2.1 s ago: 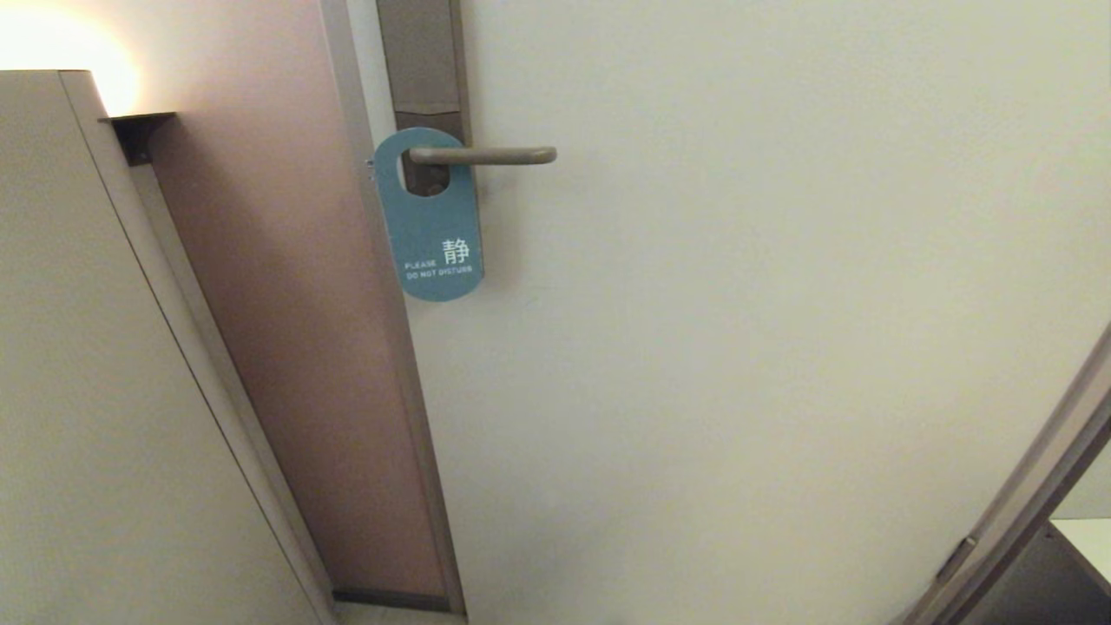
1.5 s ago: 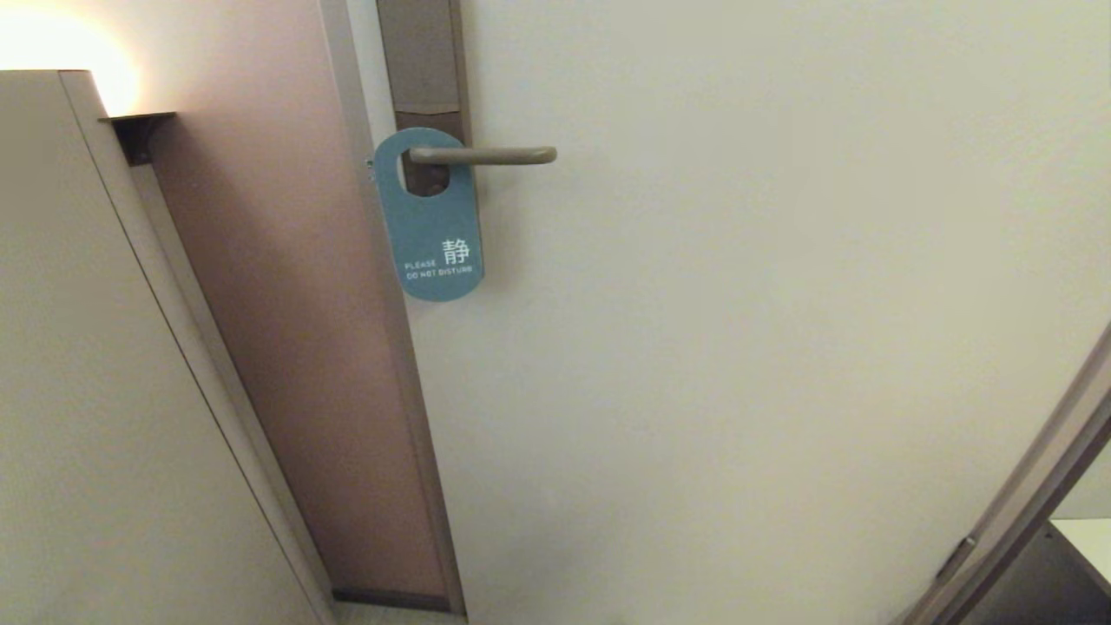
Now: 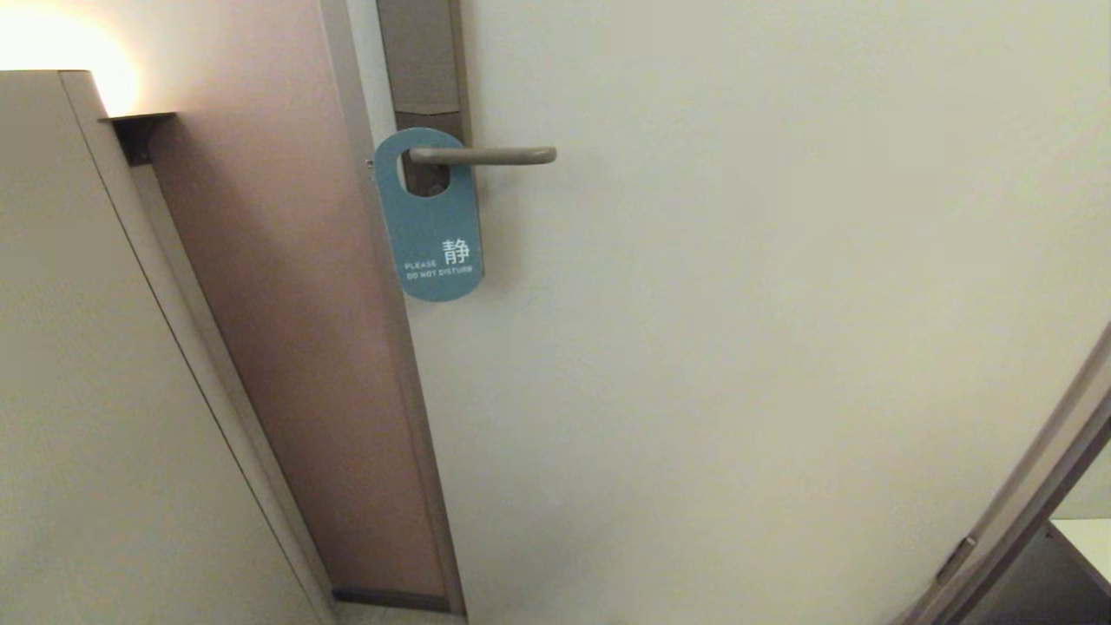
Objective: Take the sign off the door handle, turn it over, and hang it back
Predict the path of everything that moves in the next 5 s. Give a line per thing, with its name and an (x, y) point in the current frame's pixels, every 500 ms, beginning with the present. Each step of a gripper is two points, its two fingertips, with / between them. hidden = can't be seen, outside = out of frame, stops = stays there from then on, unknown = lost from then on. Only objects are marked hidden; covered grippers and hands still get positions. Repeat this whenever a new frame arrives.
robot's left gripper: outside (18, 520)/(20, 521) (125, 369)/(127, 369) (169, 349)/(171, 350) (219, 359)/(221, 360) (269, 340)/(270, 341) (304, 317)/(306, 317) (307, 299)/(321, 303) (317, 288)/(354, 300) (336, 272)/(374, 286) (361, 265)/(392, 278)

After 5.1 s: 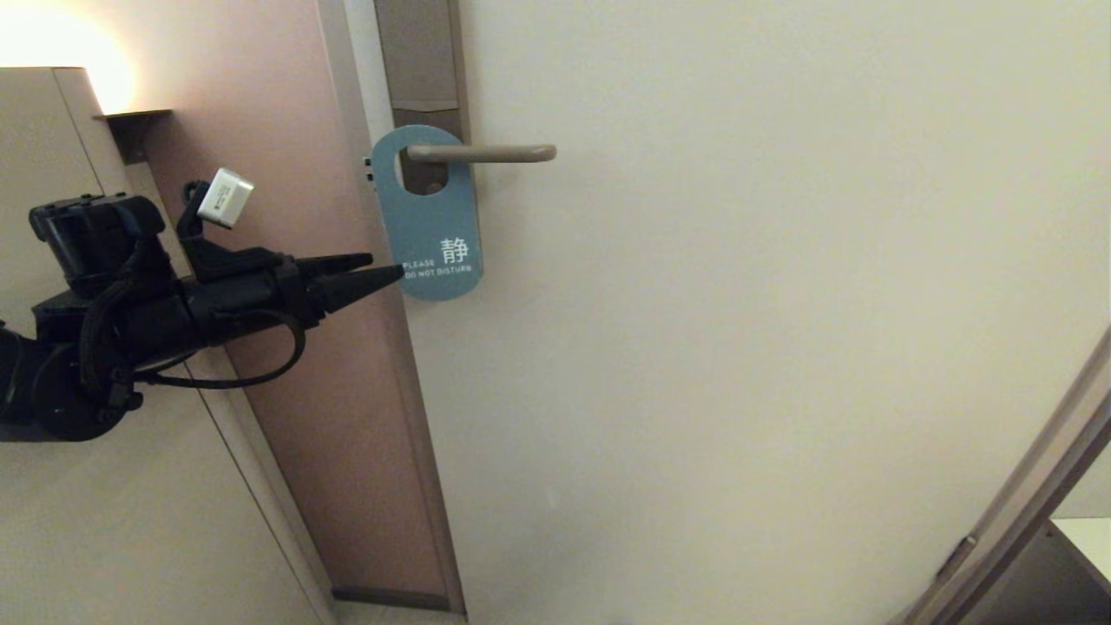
blue do-not-disturb sign: (429, 214) (429, 214) (429, 214) (429, 214) (429, 214) (429, 214) (429, 214) (438, 213) (449, 212) (458, 209) (474, 207)
robot's left gripper: (368, 264)/(399, 278) (388, 260)/(419, 276) (412, 254)/(442, 267) (436, 258)/(466, 273) (442, 257)/(473, 274) (450, 255)/(481, 274) (452, 249)/(484, 270) (454, 246)/(480, 265) (464, 257)/(465, 257) (474, 253)/(475, 254) (487, 252)/(488, 253)

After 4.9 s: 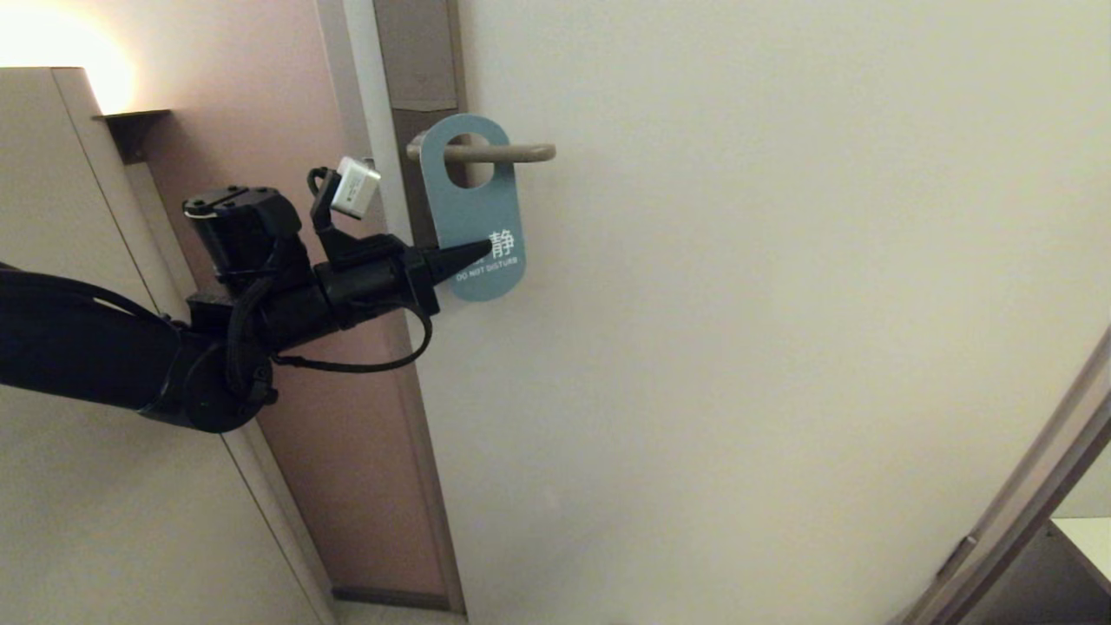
blue do-not-disturb sign: (474, 207) (478, 210) (482, 213) (491, 209) (503, 204) (525, 197) (543, 205) (597, 216) (635, 216) (676, 207) (716, 200)
robot's left gripper: (487, 251)/(488, 252) (493, 254)/(495, 255) (491, 257)/(493, 258) (499, 249)/(500, 250) (505, 245)/(507, 246) (532, 240)/(534, 241) (546, 246)/(548, 247) (597, 261)/(598, 262) (640, 276)/(642, 277) (669, 251)/(671, 252) (717, 275)/(719, 276)

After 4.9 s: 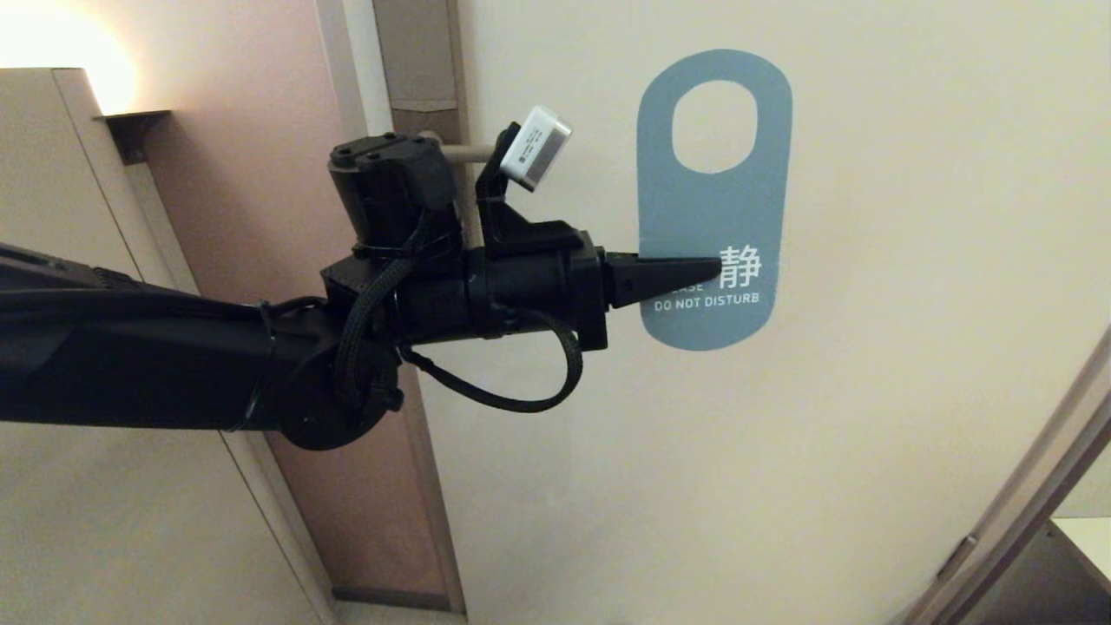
blue do-not-disturb sign: (712, 200) (741, 204) (760, 213) (778, 225) (779, 238) (776, 237) (779, 237) (791, 241) (801, 248) (805, 266) (810, 278)
robot's left gripper: (711, 274)/(713, 275) (738, 283)/(739, 284) (754, 291)/(757, 292) (772, 306)/(775, 308) (770, 317)/(772, 318) (767, 316)/(769, 317) (769, 318)/(771, 319) (775, 327)/(776, 329) (789, 332)/(790, 334) (788, 343)/(789, 345) (787, 353)/(788, 355)
robot's right gripper: outside outside outside outside outside outside outside outside outside (1088, 527)/outside (1055, 528)/outside

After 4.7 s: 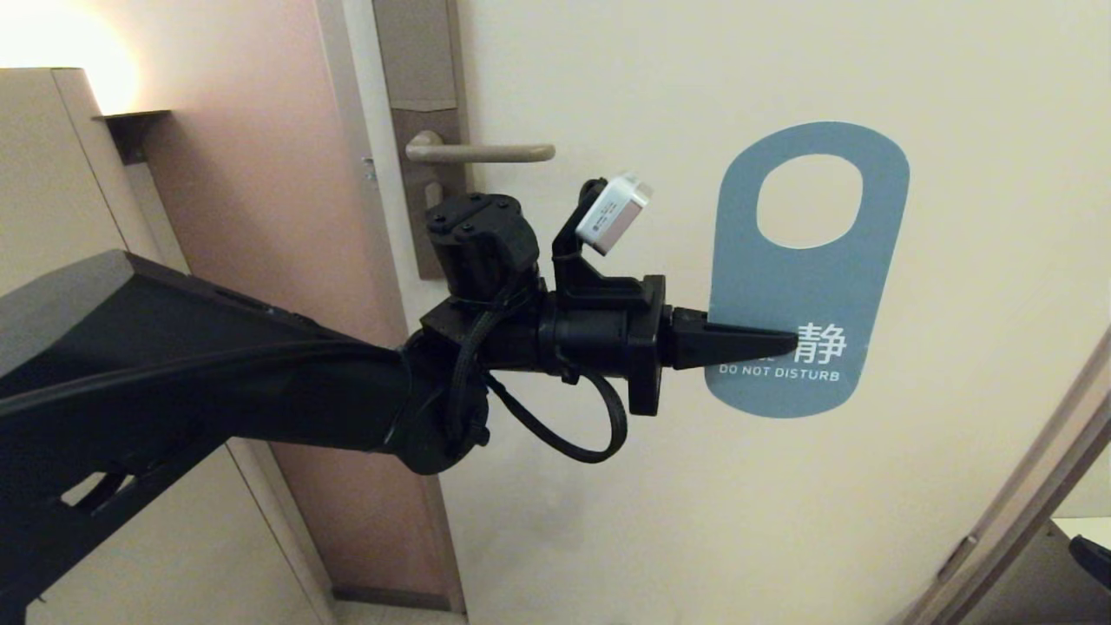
blue do-not-disturb sign: (805, 269) (813, 282) (827, 280) (870, 281) (922, 290) (966, 285) (993, 281) (1010, 287) (1021, 294) stops
robot's left gripper: (787, 346)/(788, 348) (793, 358)/(794, 360) (801, 356)/(802, 358) (855, 349)/(857, 351) (908, 371)/(909, 373) (948, 362)/(950, 364) (974, 366)/(976, 369) (993, 375)/(995, 378) (1003, 388)/(1006, 391) (1007, 386)/(1009, 389) (1000, 396)/(1002, 399)
robot's right gripper: (1077, 535)/outside (1035, 496)/(1108, 441) (948, 452)/(1004, 374) (925, 438)/(967, 343) (936, 443)/(972, 338) (928, 513)/(947, 376) (935, 502)/(957, 368) (937, 501)/(960, 367) (936, 491)/(963, 363) stops

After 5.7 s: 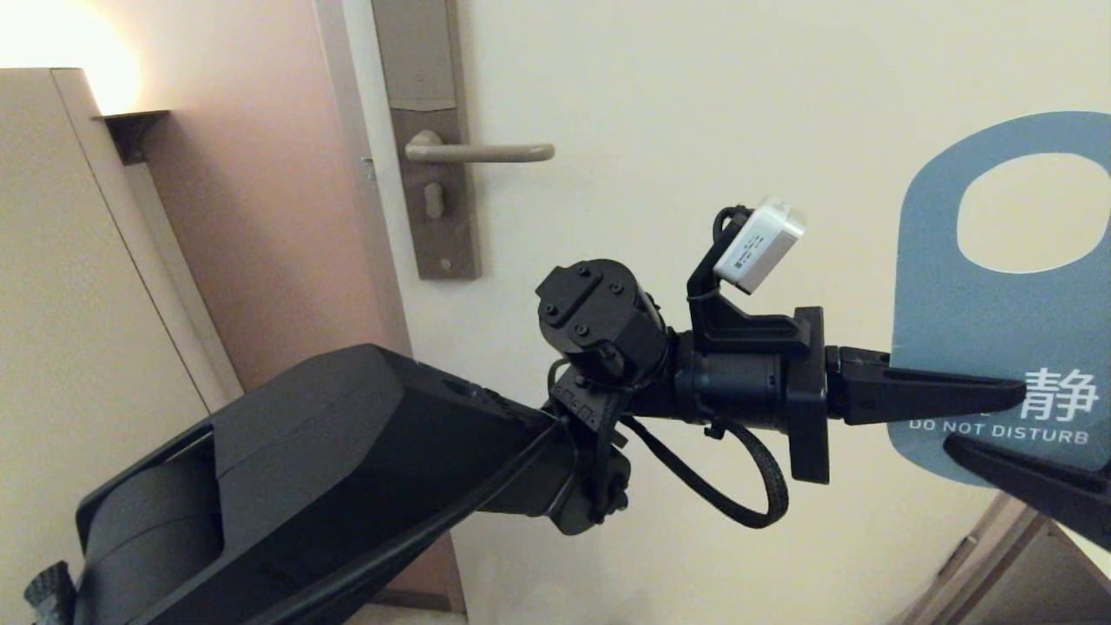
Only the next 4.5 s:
blue do-not-disturb sign: (1024, 300) (1021, 305) (1023, 304) (1021, 306) (1022, 305) (1020, 309) (1011, 320) (1018, 318) (1020, 334) (1015, 342)
robot's left gripper: (1004, 393)/(1007, 396) (1013, 402)/(1016, 405) (1016, 396)/(1030, 412) (990, 375)/(1053, 451) (891, 370)/(947, 451) (792, 333)/(830, 396) (718, 351)/(746, 418) (717, 341)/(738, 394) (693, 322)/(693, 324) (571, 285)/(571, 286)
robot's right gripper: (942, 431)/(950, 401) (945, 413)/(946, 410) (939, 417)/(940, 414) (939, 416)/(939, 413) (939, 416)/(940, 413) (939, 419)/(940, 416) (934, 429)/(935, 426) (939, 428)/(940, 425) (944, 438)/(945, 435) (946, 440)/(947, 437)

